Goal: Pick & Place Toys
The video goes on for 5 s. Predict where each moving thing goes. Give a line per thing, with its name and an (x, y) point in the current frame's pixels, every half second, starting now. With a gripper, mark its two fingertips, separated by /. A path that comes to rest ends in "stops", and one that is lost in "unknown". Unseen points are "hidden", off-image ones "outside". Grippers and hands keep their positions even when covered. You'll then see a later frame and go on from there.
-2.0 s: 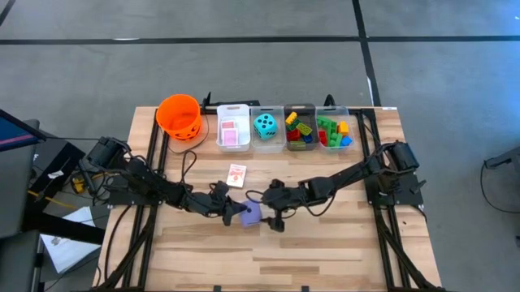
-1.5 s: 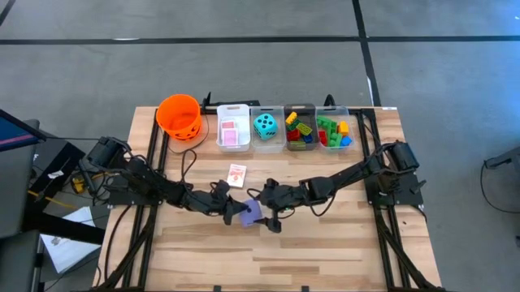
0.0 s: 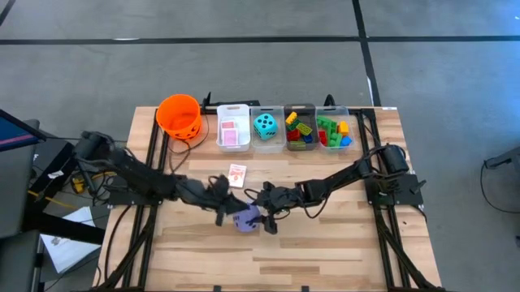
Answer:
purple foam die: (246, 217) (241, 209) (237, 203) (237, 203) (237, 203) (238, 203) (238, 203) (239, 205) (240, 206) (244, 203) (245, 203)
robot's left gripper: (250, 208)/(250, 208) (218, 171)/(218, 171) (224, 200)/(224, 200) (226, 215)/(227, 216) (220, 198)/(222, 202) (223, 193)/(224, 198) (227, 186)/(229, 190) (222, 199)/(224, 203) (226, 214)/(226, 214) (231, 203)/(231, 203) (233, 201)/(233, 201)
robot's right gripper: (252, 222)/(252, 209) (256, 184)/(258, 177) (259, 184)/(261, 177) (259, 201)/(261, 185) (253, 207)/(255, 190) (249, 202)/(253, 187) (253, 209)/(251, 188) stops

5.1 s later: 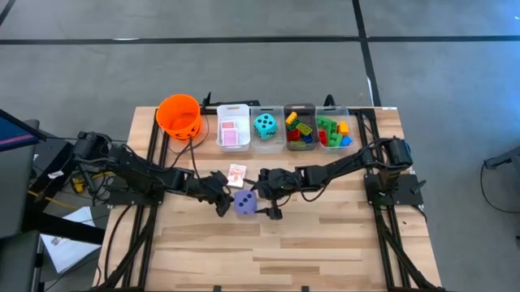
robot's right gripper: (254, 212)/(251, 191) (254, 211)/(251, 190) (248, 211)/(248, 191) (252, 210)/(253, 190) (253, 211)/(255, 191) (252, 211)/(254, 191) (252, 213)/(256, 192) (253, 213)/(260, 194) (252, 210)/(260, 191) (251, 214)/(260, 195) (243, 217)/(254, 198)

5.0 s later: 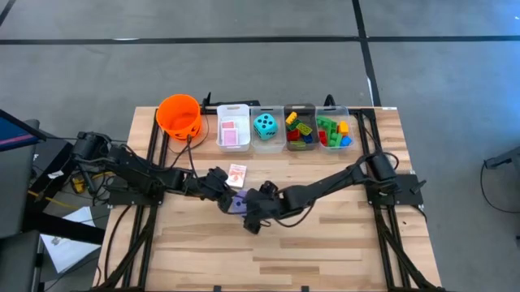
purple foam die: (244, 203) (242, 203) (244, 202) (246, 201) (245, 202) (245, 201) (247, 200) (252, 197) (256, 196) stops
robot's left gripper: (237, 194)/(237, 194) (237, 194)/(237, 194) (237, 194)/(237, 194) (237, 194)/(237, 194) (237, 194)/(237, 194) (238, 194)/(238, 194) (237, 194)/(237, 194) (237, 194)/(237, 194) (236, 186)/(236, 186) (231, 181)/(231, 181) (242, 188)/(243, 190)
robot's right gripper: (243, 217)/(254, 198) (245, 214)/(257, 198) (248, 212)/(260, 198) (246, 210)/(256, 194) (245, 210)/(255, 194) (246, 209)/(255, 194) (247, 202)/(251, 194) (249, 199)/(249, 198) (258, 180)/(258, 180) (261, 176)/(264, 172) (278, 189)/(287, 171)

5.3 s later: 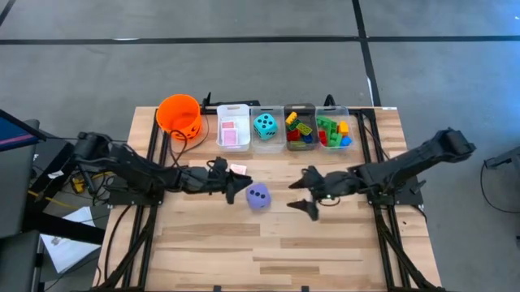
robot's left gripper: (251, 179)/(253, 182) (251, 180)/(252, 181) (251, 182)/(252, 184) (254, 188)/(254, 188) (262, 199)/(262, 199) (259, 210)/(259, 210) (250, 219)/(250, 219) (251, 210)/(251, 210) stops
robot's right gripper: (286, 204)/(288, 188) (296, 210)/(292, 192) (288, 208)/(283, 190) (275, 206)/(271, 189) (271, 206)/(267, 188) (270, 196)/(267, 178) (270, 199)/(265, 182) (269, 201)/(264, 184) (264, 200)/(261, 182) stops

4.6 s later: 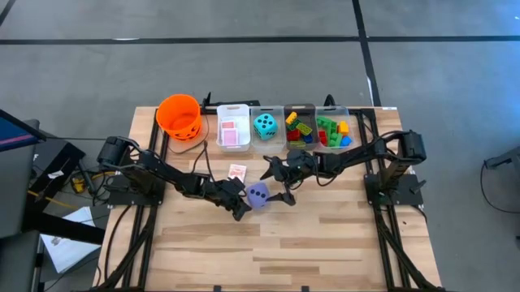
purple foam die: (258, 195) (258, 195) (259, 194) (255, 191) (251, 193) (253, 188) (262, 162) (271, 135) (268, 133) (265, 132) (264, 132)
robot's left gripper: (251, 210)/(251, 210) (251, 210)/(251, 210) (252, 209)/(252, 209) (254, 206)/(254, 206) (253, 209)/(253, 209) (250, 209)/(250, 209) (223, 177)/(223, 177) (225, 171)/(225, 171) (226, 164)/(226, 164) (226, 172)/(226, 172) (234, 189)/(234, 192)
robot's right gripper: (265, 200)/(260, 181) (265, 199)/(260, 179) (267, 202)/(261, 182) (258, 202)/(254, 183) (253, 201)/(251, 183) (254, 193)/(254, 184) (267, 134)/(272, 128) (271, 135)/(276, 128) (264, 135)/(269, 127) (256, 129)/(266, 120) (255, 178)/(262, 162)

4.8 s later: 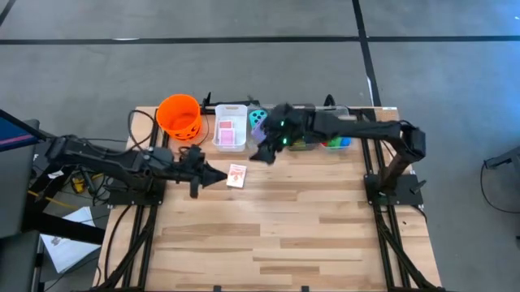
robot's left gripper: (228, 175)/(228, 175) (255, 191)/(253, 200) (280, 164)/(286, 179) (243, 184)/(255, 191) (241, 202)/(255, 206) (240, 204)/(253, 206) (236, 202)/(250, 204) (219, 201)/(234, 205) (225, 195)/(240, 198) (232, 189)/(246, 194) (232, 190)/(246, 194)
robot's right gripper: (250, 157)/(258, 146) (277, 184)/(281, 161) (313, 132)/(319, 105) (317, 120)/(324, 93) (305, 134)/(305, 106) (302, 129)/(304, 102) (301, 125)/(305, 98) stops

